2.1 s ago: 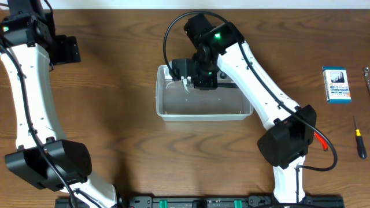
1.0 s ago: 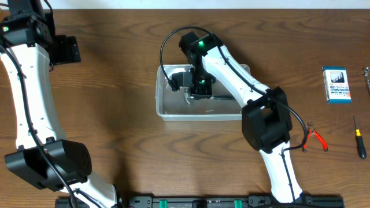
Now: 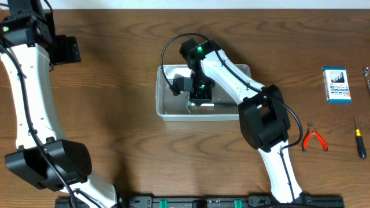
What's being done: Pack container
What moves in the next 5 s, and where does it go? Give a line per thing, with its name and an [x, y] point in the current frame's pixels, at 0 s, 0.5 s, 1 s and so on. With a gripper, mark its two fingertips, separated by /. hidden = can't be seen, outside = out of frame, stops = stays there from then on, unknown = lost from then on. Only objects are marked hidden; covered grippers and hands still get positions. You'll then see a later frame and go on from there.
robot's right gripper: [197, 105]/[197, 101] [195, 106]/[196, 92] [210, 81]/[222, 52] [295, 85]/[336, 74] [289, 116]/[324, 114] [277, 119]/[308, 118] [282, 120]/[313, 123] [299, 128]/[331, 130] [294, 122]/[325, 124] [292, 124]/[321, 128] [292, 134]/[320, 143]

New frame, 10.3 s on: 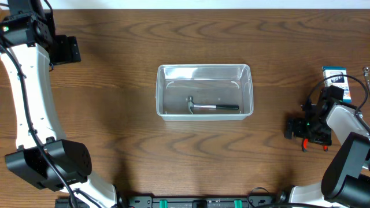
red-handled pliers: [314, 138] [314, 138] [312, 138] [309, 136] [312, 130] [312, 101] [273, 65] [222, 70] [215, 81] [212, 87] [209, 91]
robot's right gripper: [286, 136]/[313, 141] [287, 136]/[311, 141] [294, 137]/[305, 140] [298, 138]/[302, 139] [300, 139]/[301, 140] [314, 104]/[316, 104] [255, 60]/[256, 59] [218, 76]/[218, 75] [217, 91]/[218, 90] [215, 95]/[215, 94] [211, 98]/[212, 97]

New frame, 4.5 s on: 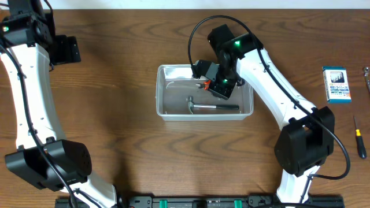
red-handled pliers: [212, 87] [209, 91] [210, 96] [212, 100] stops
robot's right gripper: [215, 95]/[215, 94] [211, 98]/[212, 97] [211, 103]/[212, 102] [210, 103]/[211, 100] [206, 110]/[215, 94] [211, 91]/[230, 72] [271, 61]/[305, 51] [339, 50]/outside [359, 64]/outside [342, 66]/outside [336, 71]/[366, 71]

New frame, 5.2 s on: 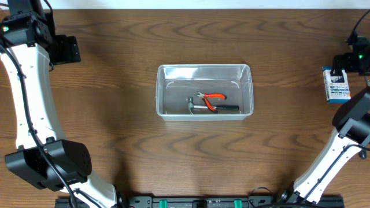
blue and white screwdriver set box: [336, 84] [336, 84] [336, 84] [336, 84] [336, 84] [336, 84] [336, 84] [335, 83] [332, 80] [322, 61] [286, 44]
robot's right gripper: [332, 74]/[361, 74] [328, 79]/[355, 80] [327, 82]/[353, 83] [329, 83]/[356, 85] [327, 85]/[353, 87] [324, 88]/[349, 90] [327, 90]/[351, 91] [325, 88]/[346, 88] [325, 89]/[344, 89] [315, 67]/[334, 64] [266, 43]/[284, 28]

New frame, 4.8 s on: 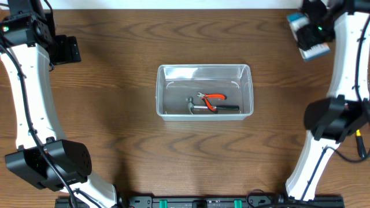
blue and white screwdriver set box: [309, 36] [252, 57] [206, 75] [202, 81] [198, 88] [194, 93] stops
robot's right gripper: [295, 43]/[316, 33] [224, 67]/[235, 45] [210, 90]/[216, 67] [209, 99]/[213, 77] [209, 81]/[226, 58] [279, 69]/[316, 58] [328, 95]/outside [348, 54]/outside [361, 58]/outside outside [366, 76]/outside

